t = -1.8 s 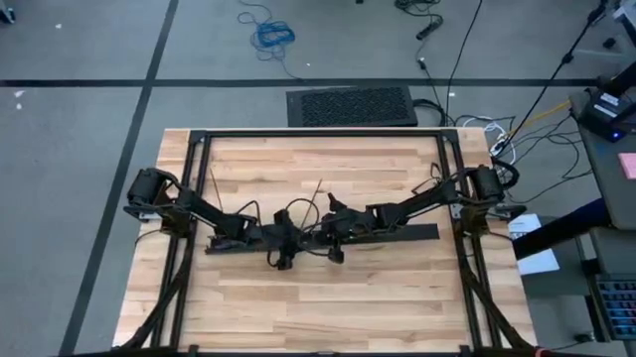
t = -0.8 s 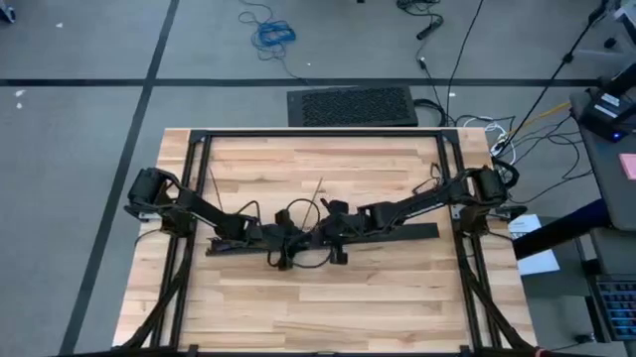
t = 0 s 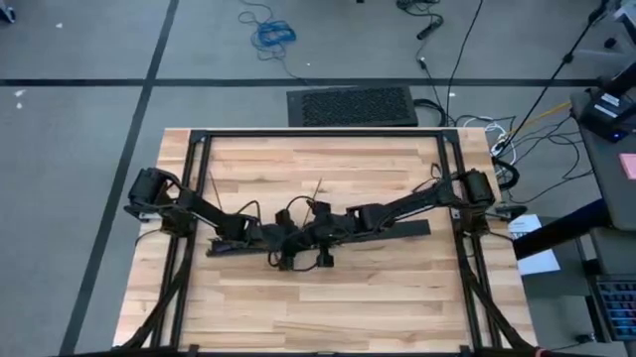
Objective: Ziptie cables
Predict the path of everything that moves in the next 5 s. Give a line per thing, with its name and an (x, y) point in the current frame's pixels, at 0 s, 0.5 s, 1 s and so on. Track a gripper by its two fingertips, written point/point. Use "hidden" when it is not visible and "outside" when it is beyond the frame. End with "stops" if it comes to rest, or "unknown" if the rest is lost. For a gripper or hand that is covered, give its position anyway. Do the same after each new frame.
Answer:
left gripper: (300, 234)/(300, 248) (300, 234)/(301, 248) (299, 236)/(300, 250) (291, 238)/(294, 252) (295, 239)/(298, 253) (294, 238)/(296, 255) (287, 236)/(289, 258) (281, 239)/(283, 257) (283, 240)/(285, 256) stops

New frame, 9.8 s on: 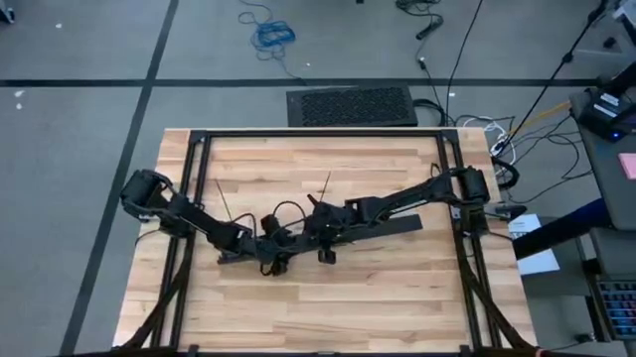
black cable duct cover: (352, 233) (352, 233) (351, 228) (351, 226) (348, 226) (351, 226) (350, 226) (349, 225) (346, 225) (340, 224) (339, 224)
right gripper: (305, 234)/(308, 249) (305, 234)/(308, 249) (301, 235)/(305, 250) (309, 227)/(313, 247) (306, 231)/(310, 246) (307, 232)/(311, 247) (309, 228)/(313, 245) (312, 224)/(315, 242) (309, 223)/(312, 241) (297, 226)/(300, 241) (295, 226)/(298, 241)

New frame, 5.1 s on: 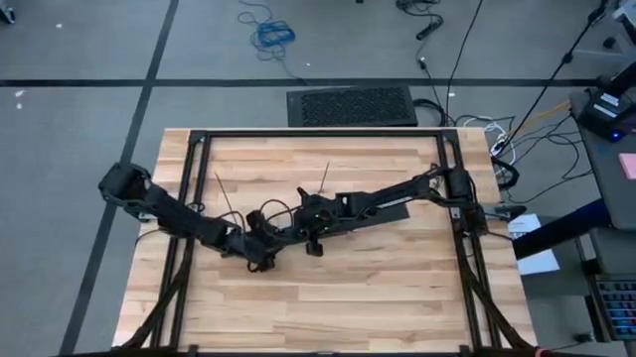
black slotted cable duct with zip ties: (289, 236) (289, 236) (294, 240) (300, 241) (306, 241) (312, 242) stops
black cable duct cover: (339, 224) (340, 224) (345, 230) (349, 233) (353, 235) (360, 236) (362, 237) (362, 237) (362, 234) stops
left gripper: (279, 232)/(283, 248) (282, 231)/(285, 246) (286, 235)/(289, 249) (292, 236)/(294, 250) (297, 237)/(299, 251) (304, 237)/(306, 251) (305, 236)/(307, 253) (298, 237)/(300, 253) stops
right gripper: (295, 226)/(298, 241) (296, 227)/(299, 242) (297, 231)/(300, 246) (302, 232)/(304, 247) (307, 233)/(309, 248) (307, 234)/(309, 249) (306, 235)/(308, 250) (306, 235)/(308, 250) (309, 233)/(311, 249) (313, 231)/(315, 247) (306, 233)/(308, 249)

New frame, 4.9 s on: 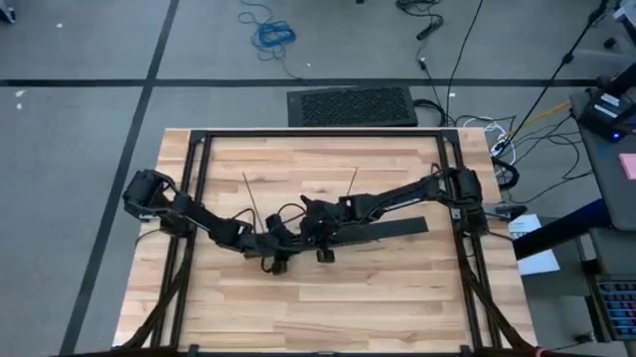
left gripper: (294, 237)/(296, 251) (296, 237)/(298, 251) (295, 237)/(297, 251) (297, 236)/(299, 250) (297, 236)/(299, 250) (299, 232)/(301, 253) (287, 234)/(289, 256) (280, 235)/(282, 256) (283, 238)/(285, 253) stops

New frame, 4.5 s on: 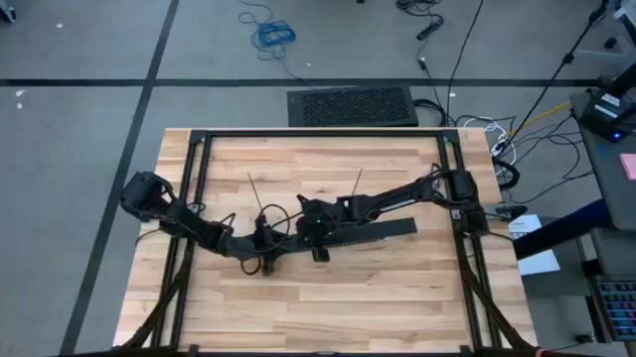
black slotted cable duct with zip ties: (316, 240) (316, 241) (317, 243) (311, 242) (310, 243) (316, 245) (320, 246) (320, 246) (321, 245) (323, 244) (331, 244)
black cable duct cover: (346, 235) (344, 237) (343, 239) (339, 237) (336, 237) (334, 241) (334, 244) (334, 244) (332, 243) (332, 242) (339, 242)

